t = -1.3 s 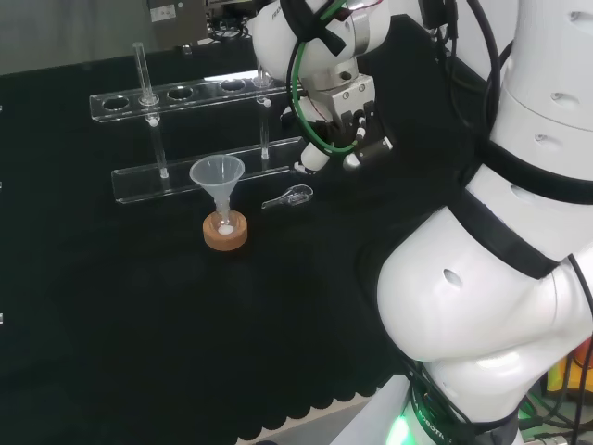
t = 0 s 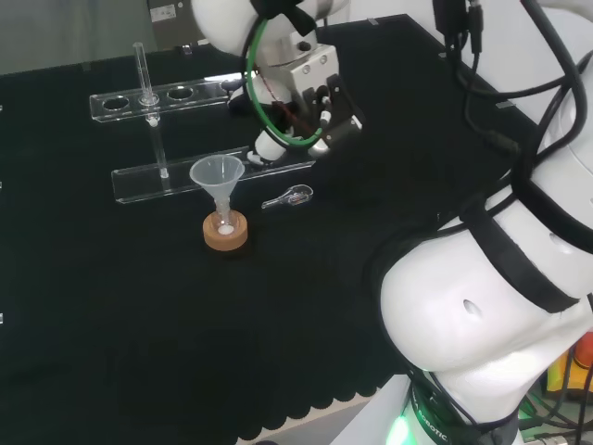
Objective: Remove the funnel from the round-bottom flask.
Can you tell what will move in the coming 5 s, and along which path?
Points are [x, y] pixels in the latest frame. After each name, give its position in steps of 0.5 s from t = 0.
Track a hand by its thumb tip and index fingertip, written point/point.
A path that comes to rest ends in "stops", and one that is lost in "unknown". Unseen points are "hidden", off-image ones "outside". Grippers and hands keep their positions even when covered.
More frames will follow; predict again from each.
five-fingered robot hand: [252, 160]/[233, 108] [219, 174]/[206, 118] [203, 185]/[188, 128] [205, 194]/[185, 137] [215, 202]/[188, 146] [221, 210]/[192, 155] [222, 212]/[193, 161] [222, 204]/[196, 163] [221, 203]/[197, 164] [222, 203]/[198, 167] [220, 203]/[208, 171]

